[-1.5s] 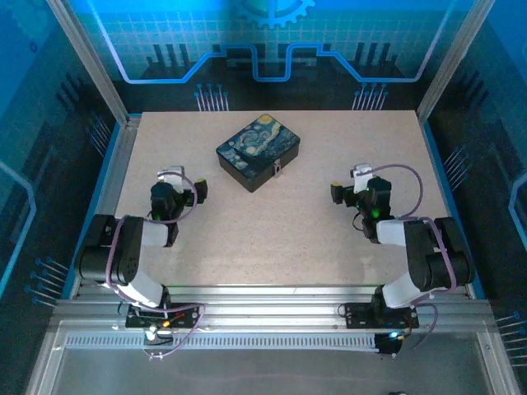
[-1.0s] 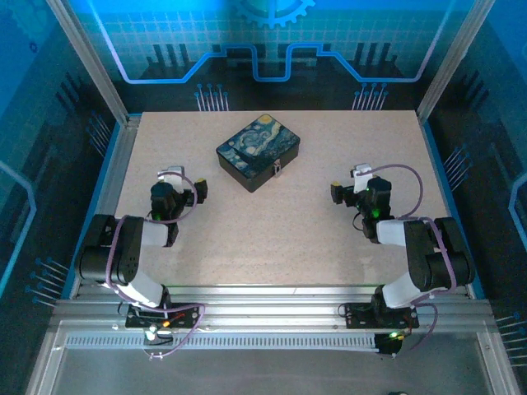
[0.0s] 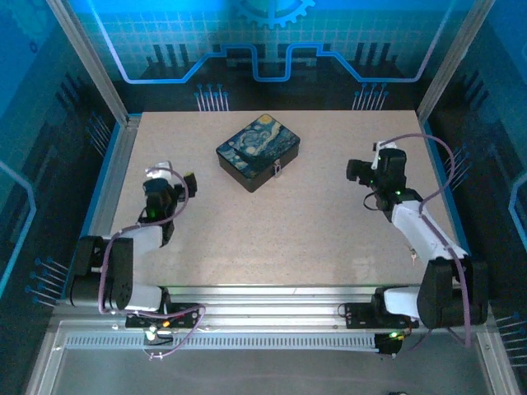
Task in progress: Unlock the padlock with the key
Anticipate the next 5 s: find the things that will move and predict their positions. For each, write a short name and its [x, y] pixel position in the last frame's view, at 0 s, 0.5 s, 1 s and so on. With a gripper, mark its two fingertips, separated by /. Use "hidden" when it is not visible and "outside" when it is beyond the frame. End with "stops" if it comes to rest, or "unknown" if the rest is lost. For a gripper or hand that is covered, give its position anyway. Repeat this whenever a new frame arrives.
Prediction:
small keys on a ring: [413, 253] [413, 253] [413, 253] [413, 253] [412, 251] [410, 249] [388, 235] [327, 219] [311, 220] [309, 225] [307, 228]
robot's left gripper: [159, 179]/[187, 175] [148, 173]/[170, 157] [167, 177]/[191, 162] [167, 179]/[191, 164] [167, 179]/[191, 164] [167, 178]/[191, 163] [167, 176]/[191, 161] [171, 174]/[196, 160] [177, 176]/[203, 164] [200, 163]/[225, 152] [215, 137]/[238, 132]
robot's right gripper: [355, 164]/[384, 168] [405, 210]/[422, 225] [411, 240]/[420, 253] [412, 242]/[420, 254] [410, 242]/[417, 253] [412, 243]/[415, 248] [390, 229]/[391, 229] [328, 207]/[329, 207] [300, 224]/[308, 224] [300, 199]/[317, 200] [286, 193]/[304, 195]

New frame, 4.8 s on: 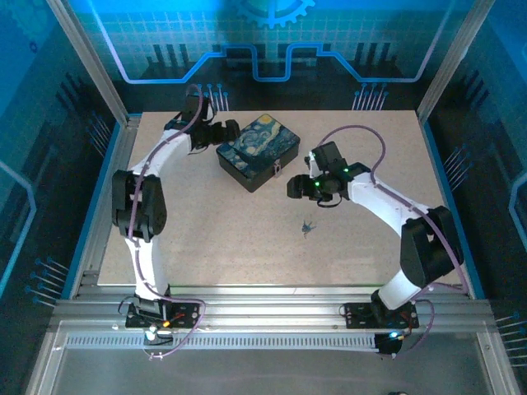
Starry Night painted box: [258, 152] [250, 157] [243, 162] [236, 167] [230, 169] [228, 169] [231, 175] [244, 190] [246, 193] [245, 193] [250, 187]
small metal padlock: [278, 171] [273, 173] [268, 174] [263, 176] [259, 181] hidden hidden hidden [260, 218] [260, 218] [265, 210]
robot's left gripper: [210, 140]/[234, 133] [215, 144]/[239, 141] [208, 161]/[234, 160] [195, 186]/[222, 183] [195, 170]/[222, 164] [195, 172]/[220, 166] [203, 170]/[225, 166] [222, 169]/[244, 167] [211, 166]/[237, 161] [189, 189]/[216, 180] [213, 202]/[238, 193]
robot's right gripper: [290, 192]/[308, 194] [283, 196]/[300, 198] [281, 195]/[298, 197] [283, 194]/[300, 196] [252, 190]/[266, 190] [245, 186]/[253, 187] [238, 201]/[245, 201] [236, 228]/[244, 227] [246, 212]/[259, 210] [266, 200]/[281, 200] [266, 190]/[280, 192]

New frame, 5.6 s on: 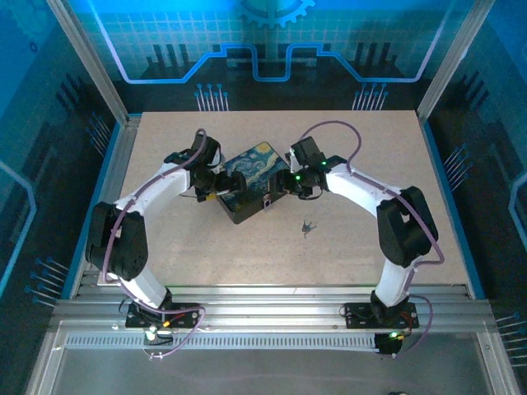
robot's left gripper: [216, 196]/[242, 189] [193, 181]/[220, 174] [206, 187]/[233, 181] [204, 183]/[231, 177] [205, 183]/[233, 177] [239, 194]/[267, 196] [256, 203]/[284, 206] [252, 202]/[281, 204] [254, 210]/[282, 211] [276, 217]/[301, 212] [279, 211]/[297, 201]
robot's right gripper: [272, 188]/[288, 190] [299, 218]/[309, 219] [303, 221]/[310, 222] [304, 225]/[309, 226] [303, 225]/[305, 225] [306, 224]/[306, 224] [306, 223]/[311, 224] [301, 230]/[305, 230] [307, 230]/[307, 230] [310, 226]/[310, 226] [305, 225]/[305, 225]

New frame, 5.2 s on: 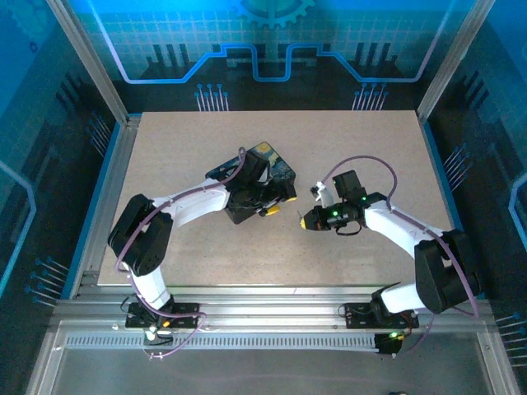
small keys on a ring: [301, 219] [297, 214] [293, 210] [292, 209] [289, 204] [287, 192] [289, 188] [289, 187] [287, 186] [285, 184] [286, 189]
robot's left gripper: [279, 208]/[294, 198] [284, 206]/[295, 198] [286, 204]/[293, 199] [289, 202]/[291, 200] [286, 192]/[286, 192] [289, 179]/[289, 179] [289, 175]/[289, 175] [289, 175]/[289, 175] [288, 173]/[288, 173] [287, 172]/[287, 172] [277, 172]/[284, 169]
robot's right gripper: [303, 224]/[303, 224] [297, 218]/[297, 218] [294, 214]/[294, 214] [292, 214]/[293, 214] [293, 212]/[300, 212] [297, 197]/[301, 198] [296, 187]/[299, 188] [288, 184]/[290, 185] [288, 181]/[289, 181] [287, 180]/[287, 180] [288, 186]/[288, 186]

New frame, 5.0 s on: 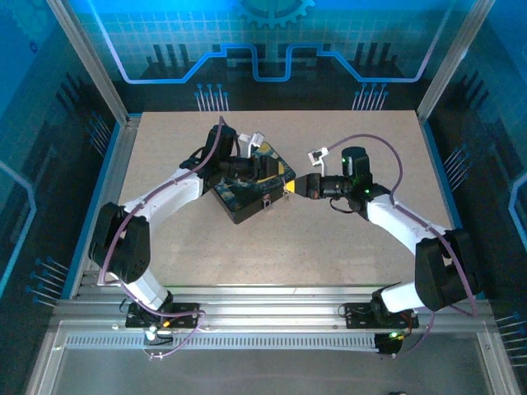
small keys on a ring: [286, 189] [283, 195] [279, 201] [277, 200] [276, 199] [276, 200] [277, 189] [281, 180] stops
robot's left gripper: [275, 174]/[283, 171] [272, 186]/[279, 186] [273, 190]/[278, 190] [275, 190]/[278, 190] [276, 190]/[277, 190] [276, 190]/[277, 190] [275, 182]/[275, 182] [277, 171]/[277, 171] [277, 168]/[277, 168] [276, 166]/[276, 166] [266, 170]/[275, 165]
robot's right gripper: [288, 186]/[288, 186] [285, 191]/[285, 191] [281, 195]/[282, 195] [280, 196]/[280, 196] [279, 196]/[280, 196] [280, 194]/[280, 194] [286, 188]/[289, 188] [288, 174]/[291, 176] [281, 173]/[283, 175] [281, 171]/[281, 171] [282, 176]/[282, 176]

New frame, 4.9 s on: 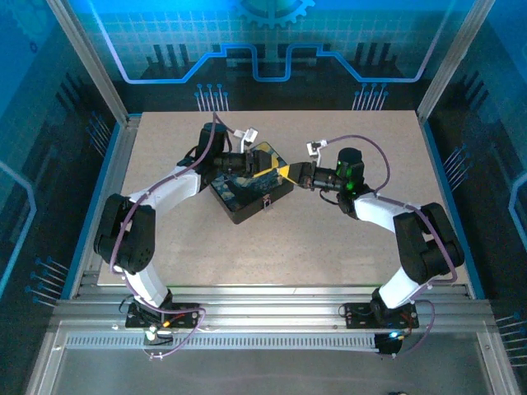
Starry Night painted box: [253, 182] [253, 182] [252, 181] [249, 179] [243, 173] [242, 171] [242, 171] [245, 172] [250, 173] [255, 174] [260, 179]
small keys on a ring: [279, 176] [295, 180] [307, 182] [315, 182] [313, 185] [309, 188] [307, 188] [304, 191] [300, 196] [296, 201] [291, 209]
robot's left gripper: [271, 167]/[277, 164] [252, 179]/[268, 173] [260, 204]/[280, 199] [254, 209]/[273, 203] [233, 204]/[252, 198] [242, 204]/[261, 199] [247, 199]/[261, 196] [247, 198]/[256, 196] [251, 199]/[257, 198] [258, 196]/[264, 195] [257, 184]/[270, 181]
robot's right gripper: [281, 171]/[281, 171] [295, 181]/[295, 181] [312, 180]/[312, 180] [319, 179]/[319, 179] [315, 183]/[315, 184] [310, 186]/[310, 186] [309, 186]/[309, 187] [309, 186]/[309, 187] [306, 192]/[307, 192] [298, 200]/[298, 200] [295, 208]/[295, 208]

